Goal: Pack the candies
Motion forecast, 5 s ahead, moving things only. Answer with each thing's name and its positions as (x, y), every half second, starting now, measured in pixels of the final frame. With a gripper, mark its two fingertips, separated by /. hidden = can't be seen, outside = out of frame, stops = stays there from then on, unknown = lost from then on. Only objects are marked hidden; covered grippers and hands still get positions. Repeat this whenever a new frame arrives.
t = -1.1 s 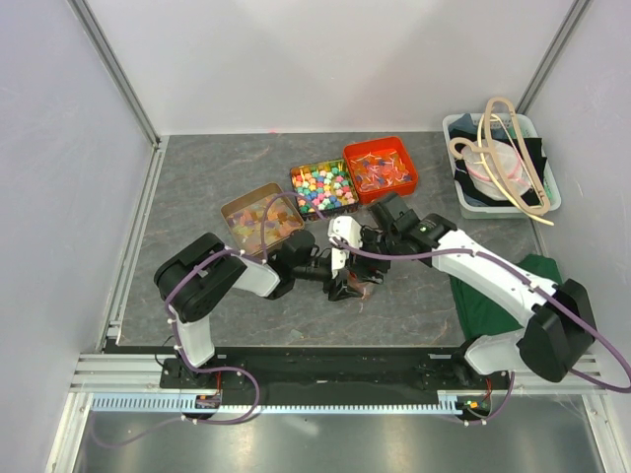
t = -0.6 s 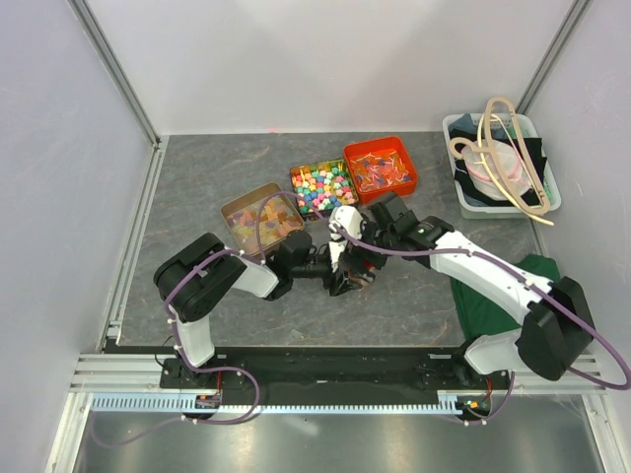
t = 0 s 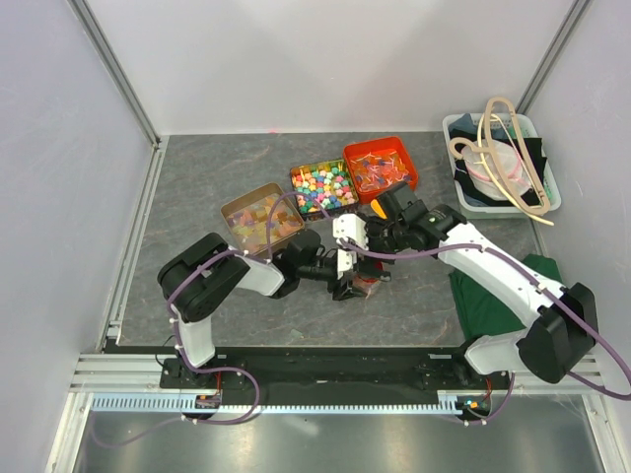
clear candy jar with red lid: (368, 278) (365, 297) (364, 303) (365, 303) (365, 303) (365, 301) (366, 288) (365, 273) (364, 269) (362, 264) (354, 258)
robot's left gripper: (367, 270)/(367, 295) (370, 295)/(359, 317) (368, 301)/(355, 322) (368, 301)/(356, 321) (369, 300)/(356, 321) (368, 299)/(357, 320) (368, 282)/(364, 305) (362, 264)/(364, 287) (361, 261)/(365, 284) (360, 260)/(364, 283) (349, 253)/(356, 275)
robot's right gripper: (362, 277)/(360, 243) (373, 293)/(362, 259) (375, 301)/(363, 267) (375, 302)/(364, 268) (370, 313)/(358, 282) (365, 304)/(357, 282) (359, 291)/(361, 268) (352, 269)/(361, 249) (357, 276)/(369, 247) (376, 262)/(390, 230) (379, 258)/(395, 227)

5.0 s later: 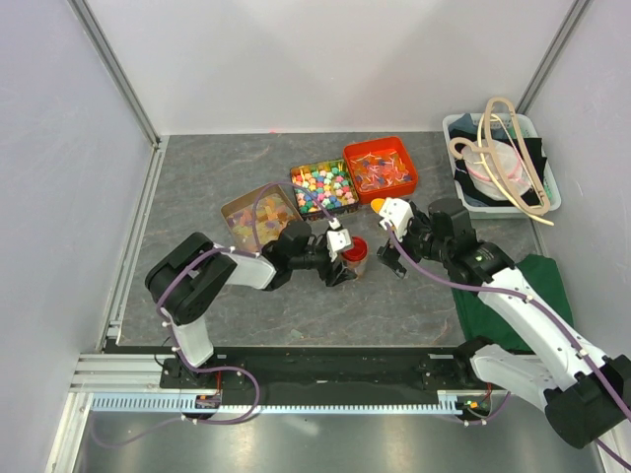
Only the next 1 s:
robot's left gripper: (349, 253)/(356, 275) (332, 261)/(340, 290) (309, 205)/(322, 237)
robot's right gripper: (379, 258)/(395, 227) (379, 254)/(396, 224) (388, 231)/(415, 206)

